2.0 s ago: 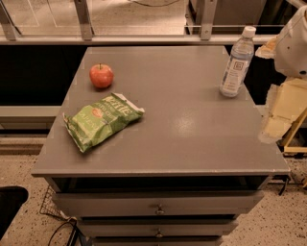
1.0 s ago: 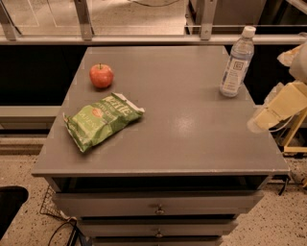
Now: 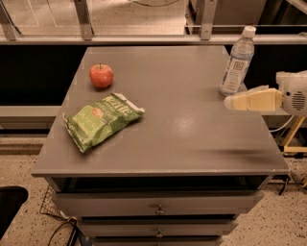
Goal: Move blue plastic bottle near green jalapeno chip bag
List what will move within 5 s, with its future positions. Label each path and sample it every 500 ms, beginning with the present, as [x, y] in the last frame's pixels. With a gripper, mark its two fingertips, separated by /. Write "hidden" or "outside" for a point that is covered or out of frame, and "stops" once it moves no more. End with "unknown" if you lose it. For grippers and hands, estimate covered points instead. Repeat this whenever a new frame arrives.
robot gripper with yellow fingers: [226, 102]/[278, 76] [223, 94]/[279, 68] [223, 93]/[280, 67] [239, 81]/[294, 61] [248, 83]/[296, 59] [244, 83]/[288, 56] [239, 83]/[279, 54] [235, 78]/[274, 50] [230, 74]/[267, 49] [220, 68]/[254, 46] [218, 61]/[242, 45]

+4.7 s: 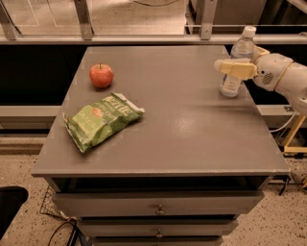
clear plastic water bottle: [237, 64] [233, 65] [231, 65] [233, 62] [238, 57] [237, 56] [215, 62] [190, 67] [171, 77] [158, 91] [156, 102]
robot gripper with yellow fingers: [216, 65]/[249, 44] [219, 60]/[238, 46] [219, 58]/[233, 46] [220, 55]/[235, 44] [223, 51]/[239, 38] [219, 51]/[237, 36] [195, 58]/[215, 40] [168, 65]/[189, 45] [151, 75]/[171, 55] [139, 90]/[158, 69] [138, 100]/[156, 79]

